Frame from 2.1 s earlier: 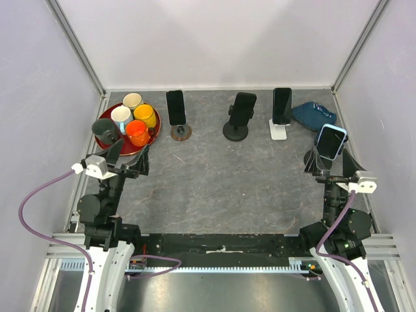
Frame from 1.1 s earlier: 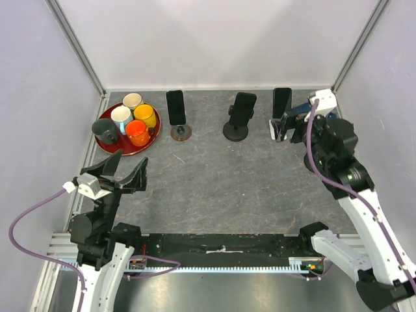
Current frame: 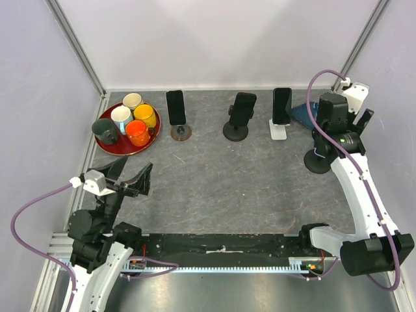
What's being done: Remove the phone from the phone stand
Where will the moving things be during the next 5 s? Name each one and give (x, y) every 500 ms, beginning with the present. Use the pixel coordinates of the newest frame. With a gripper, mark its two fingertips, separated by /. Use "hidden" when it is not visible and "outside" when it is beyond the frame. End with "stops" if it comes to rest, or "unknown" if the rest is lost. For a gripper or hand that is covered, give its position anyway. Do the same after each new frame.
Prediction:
phone in light blue case: (330, 142) (330, 142) hidden hidden (314, 143) (279, 148) (243, 153) (218, 158) stops
black round-base clamp phone stand: (322, 154) (322, 154) (322, 154) (320, 154) (305, 155) (270, 161) (235, 167) (210, 172) stops
robot's left gripper: (127, 154)/(150, 162) (128, 154)/(151, 162) (128, 154)/(151, 162) (128, 154)/(151, 162) (130, 155)/(153, 163) (134, 155)/(156, 166) (137, 155)/(158, 167) (138, 155)/(160, 167) (141, 154)/(162, 165) (155, 153)/(175, 161) (171, 160)/(188, 166)
robot's right gripper: (332, 115)/(359, 127) (326, 122)/(351, 133) (322, 131)/(346, 142) (323, 134)/(344, 144) (307, 135)/(330, 141) (251, 142)/(271, 135) (209, 157)/(221, 141) (208, 162)/(217, 144) (207, 162)/(217, 140) (226, 156)/(242, 134) (234, 163)/(251, 145)

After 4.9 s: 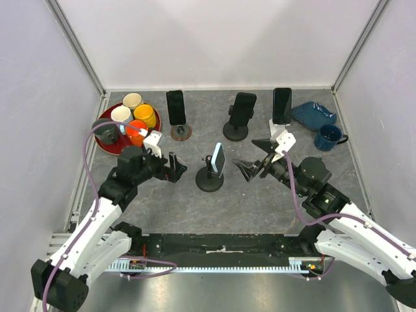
robot's left gripper: (168, 160)/(186, 167) (181, 164)/(197, 170) (197, 165)/(209, 176) (211, 166)/(214, 170) (212, 165)/(217, 172) (216, 166)/(218, 169) (215, 170)/(216, 172) (215, 169)/(217, 172) (212, 167)/(214, 169) stops
robot's right gripper: (233, 159)/(251, 140) (239, 163)/(257, 144) (239, 164)/(257, 146) (230, 161)/(247, 142) (224, 161)/(240, 143) (221, 161)/(237, 144) (222, 164)/(238, 147) (218, 168)/(237, 154) (208, 166)/(233, 157) (212, 154)/(228, 150) (212, 151)/(222, 148)

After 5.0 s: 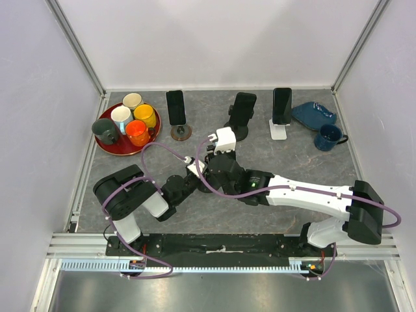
phone in light blue case: hidden hidden hidden hidden (229, 158) (231, 159) (233, 159) (234, 159) (226, 155) (221, 154) (219, 153)
robot's left gripper: (212, 166)/(214, 168) (211, 165)/(214, 167) (212, 165)/(214, 167) (212, 165)/(215, 167) (213, 165)/(215, 166) (213, 165)/(216, 167) (213, 164)/(215, 166) (213, 165)/(215, 166) (197, 164)/(212, 173) (202, 168)/(214, 179) (205, 167)/(215, 177)
robot's right gripper: (212, 151)/(222, 148) (217, 149)/(220, 148) (219, 150)/(223, 149) (223, 153)/(226, 153) (226, 154)/(229, 154) (230, 155)/(233, 155) (232, 155)/(235, 156) (233, 156)/(236, 157) (223, 153)/(226, 153) (219, 154)/(222, 153) (214, 153)/(217, 152)

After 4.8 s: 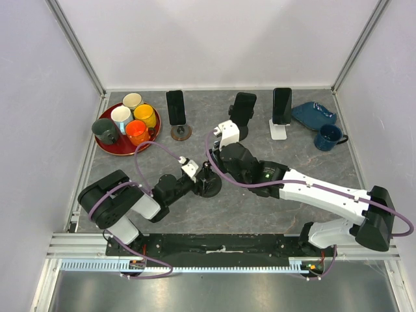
phone in light blue case: (219, 153) hidden hidden hidden hidden (216, 159) (222, 153) (224, 148) (220, 147) (216, 145) hidden
robot's left gripper: (205, 167)/(215, 178) (206, 164)/(215, 173) (211, 165)/(215, 170) (208, 164)/(213, 168) (206, 164)/(211, 167) (206, 165)/(211, 168) (202, 165)/(206, 168) (204, 168)/(208, 170) (200, 166)/(211, 175) (205, 169)/(213, 176) (208, 170)/(211, 173)
robot's right gripper: (217, 154)/(220, 152) (213, 153)/(216, 152) (212, 153)/(215, 151) (211, 153)/(214, 152) (214, 156)/(217, 155) (217, 159)/(221, 158) (228, 151)/(231, 151) (223, 149)/(226, 149) (221, 152)/(223, 151) (217, 149)/(220, 148) (218, 135)/(221, 134)

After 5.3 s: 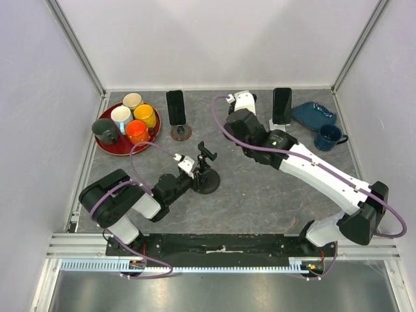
phone in light blue case: hidden (285, 159) (280, 156) (271, 152) (254, 148) (245, 145) (242, 146) (241, 149) (220, 147) (194, 143) (176, 152)
robot's left gripper: (206, 168)/(209, 170) (202, 165)/(207, 169) (193, 154)/(210, 165) (196, 156)/(214, 171) (237, 155)/(254, 174) (241, 145)/(255, 161) (243, 145)/(248, 148) (246, 148)/(246, 148) (243, 148)/(243, 149) (201, 138)/(202, 138) (161, 153)/(161, 152)
robot's right gripper: (242, 129)/(245, 128) (284, 154)/(287, 153) (280, 155)/(283, 154) (270, 146)/(274, 146) (253, 148)/(255, 148) (248, 145)/(250, 146) (246, 147)/(248, 147) (251, 136)/(266, 140) (290, 121)/(310, 125) (290, 128)/(315, 129) (270, 141)/(294, 137)

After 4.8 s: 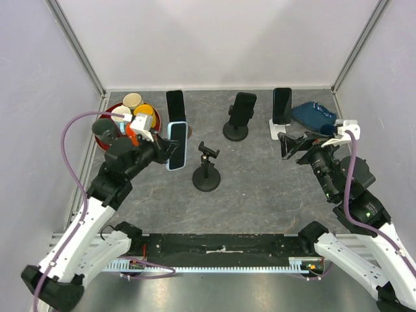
phone in light blue case: (177, 146) (175, 161) (175, 174) (178, 176) stops
black round-base clamp phone stand: (207, 169) (207, 169) (207, 169) (207, 169) (207, 169) (207, 169) (207, 169) (207, 169) (206, 169) (197, 170) (149, 168)
robot's left gripper: (176, 141)/(177, 141) (167, 165)/(168, 164) (175, 171)/(175, 171) (178, 172)/(179, 172) (173, 175)/(184, 170) (166, 174)/(184, 169) (187, 151)/(206, 157) (199, 154)/(214, 159) (204, 156)/(213, 160) (204, 154)/(210, 156) (140, 142)/(147, 142)
robot's right gripper: (279, 132)/(304, 131) (256, 156)/(277, 149) (249, 163)/(268, 153) (249, 164)/(268, 154) (250, 164)/(270, 154) (257, 164)/(278, 154) (271, 159)/(294, 152) (278, 158)/(303, 153) stops

